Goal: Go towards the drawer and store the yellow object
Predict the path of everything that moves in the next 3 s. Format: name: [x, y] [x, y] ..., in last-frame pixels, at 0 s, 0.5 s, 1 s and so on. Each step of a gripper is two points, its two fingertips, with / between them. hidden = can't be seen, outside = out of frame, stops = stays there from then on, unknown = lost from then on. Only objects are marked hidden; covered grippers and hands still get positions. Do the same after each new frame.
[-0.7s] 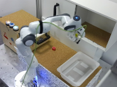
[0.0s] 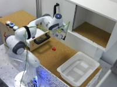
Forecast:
small yellow block: [59, 31] hidden hidden hidden [36, 31] [35, 32] [35, 33]
gripper: [61, 32]/[58, 31] [51, 28]/[49, 28] [45, 26]/[43, 27] [41, 28]/[39, 29] [37, 29]/[35, 30] [36, 29]/[34, 30] [37, 27]/[33, 29]

